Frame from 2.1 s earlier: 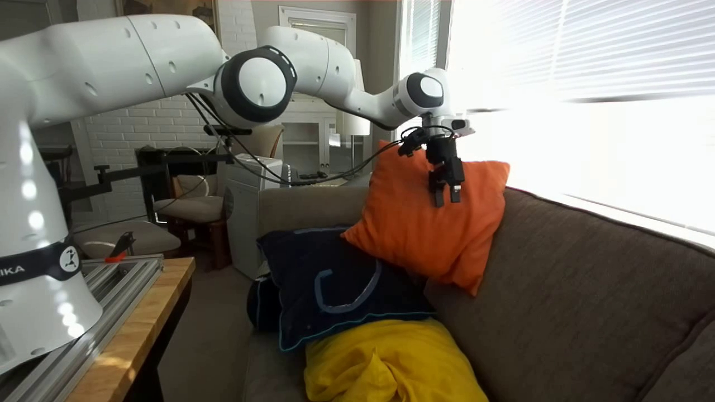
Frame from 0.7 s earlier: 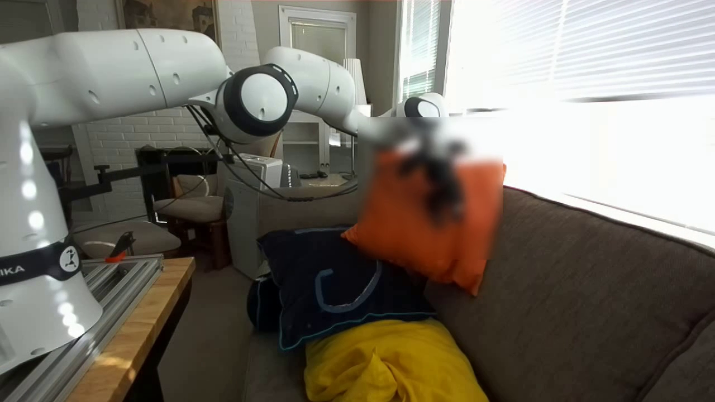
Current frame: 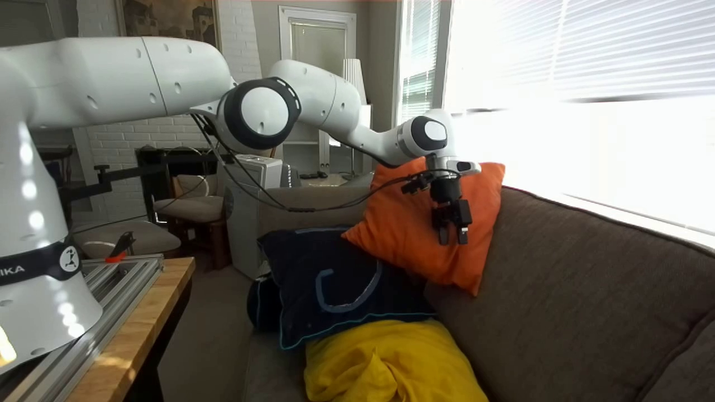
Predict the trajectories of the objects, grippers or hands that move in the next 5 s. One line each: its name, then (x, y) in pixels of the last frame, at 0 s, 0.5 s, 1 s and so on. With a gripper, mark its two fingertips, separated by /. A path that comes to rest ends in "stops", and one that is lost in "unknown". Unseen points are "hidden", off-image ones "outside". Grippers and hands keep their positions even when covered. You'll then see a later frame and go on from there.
gripper: (463, 242)/(445, 243) (458, 266)/(445, 262) (455, 260)/(439, 263) (448, 249)/(435, 256) (437, 257)/(434, 261) (459, 265)/(450, 264) (469, 265)/(455, 265) (467, 257)/(450, 257) (462, 260)/(444, 256) (447, 269)/(434, 262) (418, 275)/(412, 270)

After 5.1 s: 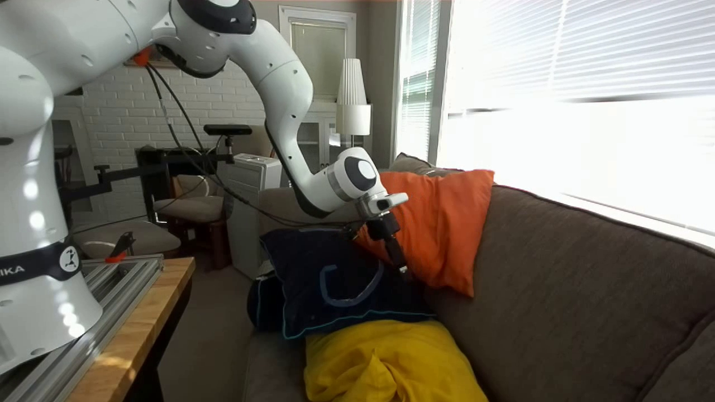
gripper: (409, 279)/(405, 273) (396, 260)/(387, 257) (396, 261)/(386, 258) (394, 262)/(390, 259) (395, 261)/(391, 259) (395, 262)/(391, 259) (406, 253)/(402, 244) (404, 241)/(398, 226) (367, 265)/(368, 242) (367, 277)/(368, 253) (378, 319)/(376, 292)

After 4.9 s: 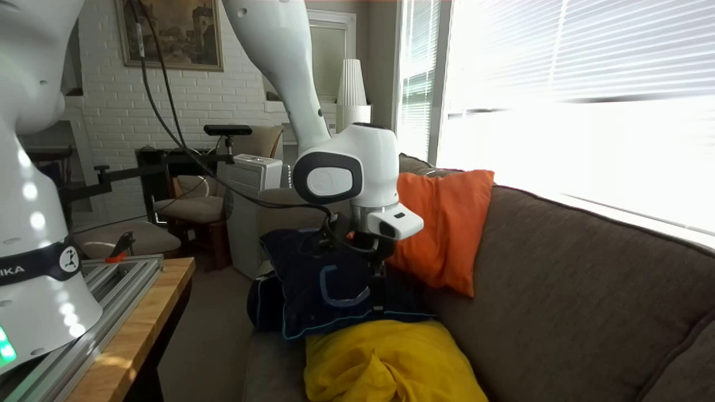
gripper: (377, 314)/(375, 288) (375, 343)/(373, 314) (376, 382)/(374, 349) (377, 389)/(376, 369) (413, 341)/(413, 340) (432, 308)/(431, 300) (394, 340)/(394, 315) (362, 378)/(365, 345) (379, 393)/(379, 358) outside/(393, 383) (422, 374)/(425, 369)

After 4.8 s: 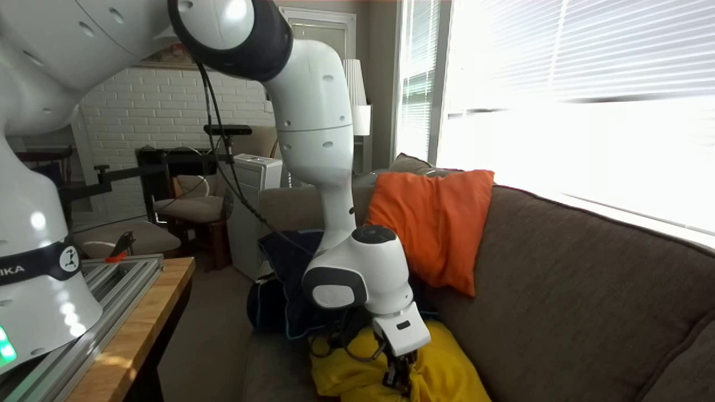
navy pillow with light blue trim: (343, 281) (345, 281) (337, 299) (335, 307) stops
yellow pillow: (398, 375) (417, 371) (443, 357) (454, 333) (454, 314) (452, 349) (444, 353) (449, 362) (429, 379) (391, 398) (391, 398)
gripper: (405, 394)/(409, 384) (455, 345)/(456, 340) (471, 299)/(470, 294) (452, 229)/(449, 226) (454, 229)/(453, 226) (456, 284)/(456, 281) (471, 288)/(471, 285) (510, 283)/(508, 277) (531, 261)/(528, 239) (518, 239)/(517, 210) (481, 253)/(483, 226)

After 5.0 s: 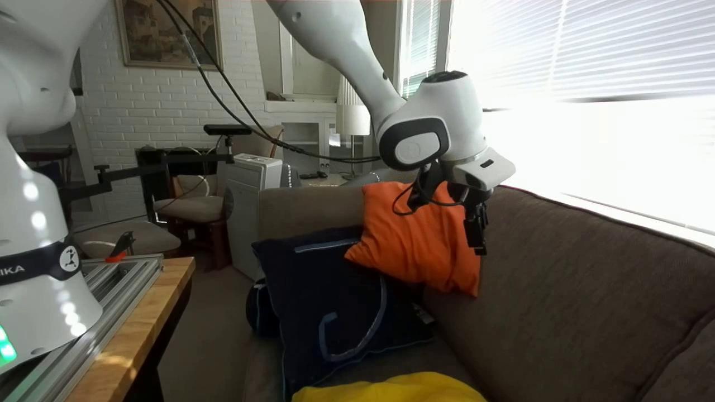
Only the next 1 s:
gripper: (481, 253)/(483, 226) (443, 255)/(437, 229) (423, 260)/(405, 238)

